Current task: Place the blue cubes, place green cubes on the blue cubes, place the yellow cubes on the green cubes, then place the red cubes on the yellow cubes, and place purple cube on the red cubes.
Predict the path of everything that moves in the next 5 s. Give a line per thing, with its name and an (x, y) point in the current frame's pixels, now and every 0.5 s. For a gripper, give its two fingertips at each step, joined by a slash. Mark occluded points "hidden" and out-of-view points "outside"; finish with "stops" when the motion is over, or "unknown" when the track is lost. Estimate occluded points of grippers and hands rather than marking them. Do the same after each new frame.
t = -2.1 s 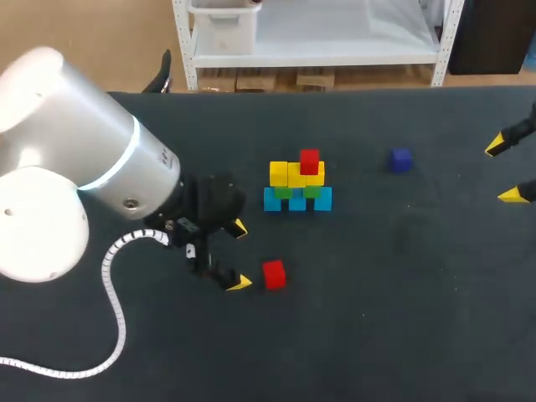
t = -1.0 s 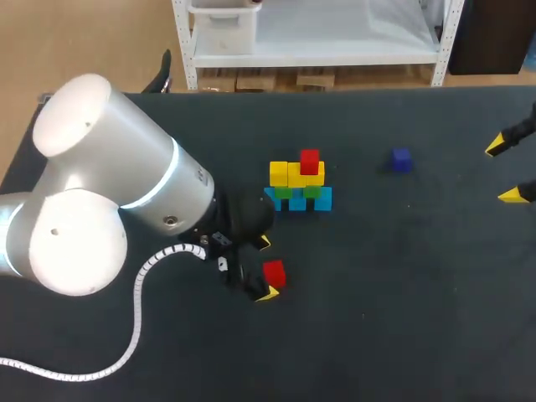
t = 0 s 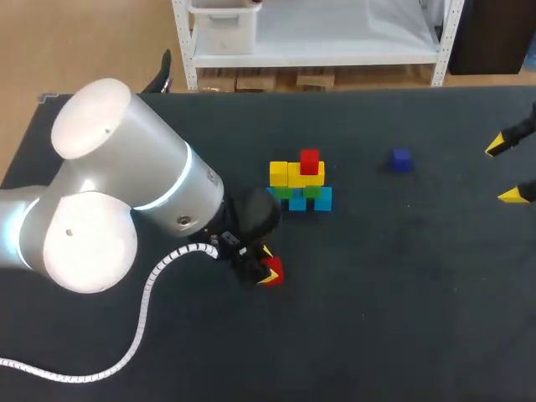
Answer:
red cube: (271, 271) (246, 248) (249, 220) (258, 190) (268, 160) (274, 157) (281, 157) (284, 158) (286, 158) stops
robot's left gripper: (268, 262)/(272, 276) (252, 240)/(250, 256) (227, 192)/(221, 207) (248, 163)/(242, 178) (269, 144)/(265, 158) (275, 147)/(271, 159) (282, 149)/(277, 161) (284, 148)/(281, 160) (286, 148)/(284, 160) stops

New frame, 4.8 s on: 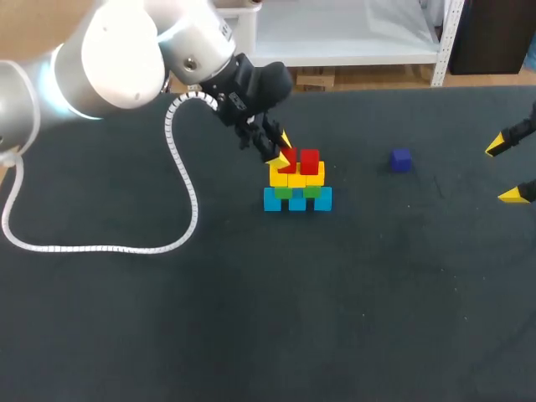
robot's left gripper: (287, 151)/(285, 163) (289, 152)/(287, 164) (290, 152)/(288, 164) (289, 151)/(287, 162) (289, 151)/(288, 163) (290, 150)/(288, 162) (290, 150)/(288, 162) (291, 149)/(289, 163) (286, 133)/(282, 162) (229, 126)/(210, 165) (151, 125)/(133, 163)

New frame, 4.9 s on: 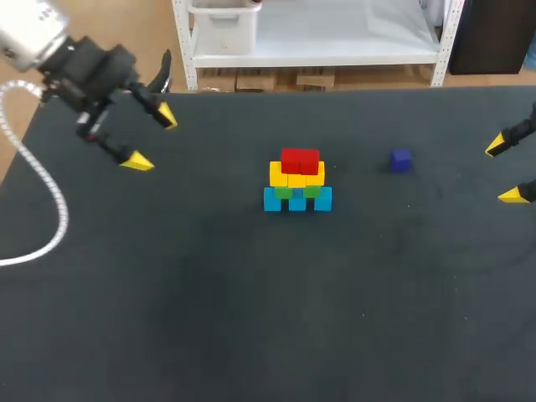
purple cube: (401, 160) (401, 160) (401, 160) (401, 160) (401, 160) (401, 160) (401, 160) (401, 160) (396, 151) (380, 128) (349, 119)
robot's left gripper: (169, 126)/(148, 164) (109, 124)/(98, 164) (101, 124)/(90, 169) stops
robot's right gripper: (501, 197)/(490, 155) (501, 197)/(490, 155) (501, 197)/(490, 155) (444, 179)/(436, 136) (419, 165)/(410, 128) (410, 168)/(401, 135) (408, 171)/(400, 138) (406, 166)/(401, 145) (399, 155)/(397, 144) (382, 128)/(382, 117) (355, 122)/(356, 109)

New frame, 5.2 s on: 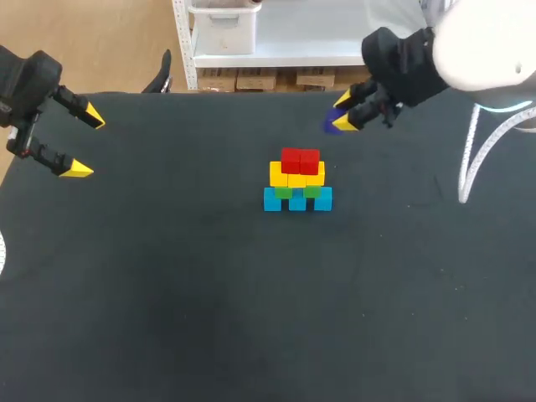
purple cube: (335, 121) (322, 130) (309, 139) (306, 146) (306, 147) (304, 147) stops
robot's right gripper: (339, 123)/(340, 110) (314, 132)/(315, 118) (306, 142)/(307, 128) (309, 149)/(310, 134) (309, 150)/(309, 136) (308, 151)/(308, 137) (306, 152)/(307, 138) stops

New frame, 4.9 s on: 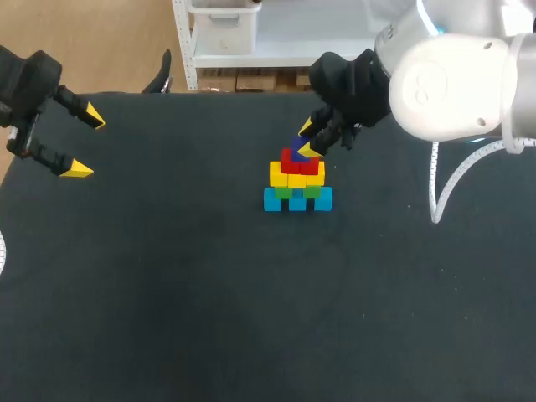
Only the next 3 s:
robot's right gripper: (304, 152)/(304, 137) (304, 153)/(305, 134) (302, 152)/(302, 133) (302, 153)/(301, 130) (335, 157)/(334, 118) (399, 167)/(396, 124) (440, 178)/(428, 133)

